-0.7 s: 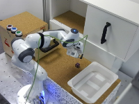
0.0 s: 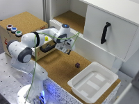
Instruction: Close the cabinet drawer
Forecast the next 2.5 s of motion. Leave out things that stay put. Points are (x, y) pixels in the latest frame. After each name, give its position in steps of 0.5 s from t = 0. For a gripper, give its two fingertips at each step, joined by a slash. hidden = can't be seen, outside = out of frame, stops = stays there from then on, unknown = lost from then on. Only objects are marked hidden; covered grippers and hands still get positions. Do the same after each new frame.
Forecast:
wooden drawer with black handle: (43, 44) (43, 44) (43, 44) (40, 42) (37, 40) (35, 38)
gripper: (69, 51)/(63, 47) (63, 48)/(57, 46) (57, 46)/(55, 46) (51, 43)/(51, 43) (47, 41)/(47, 41) (44, 39)/(44, 39)

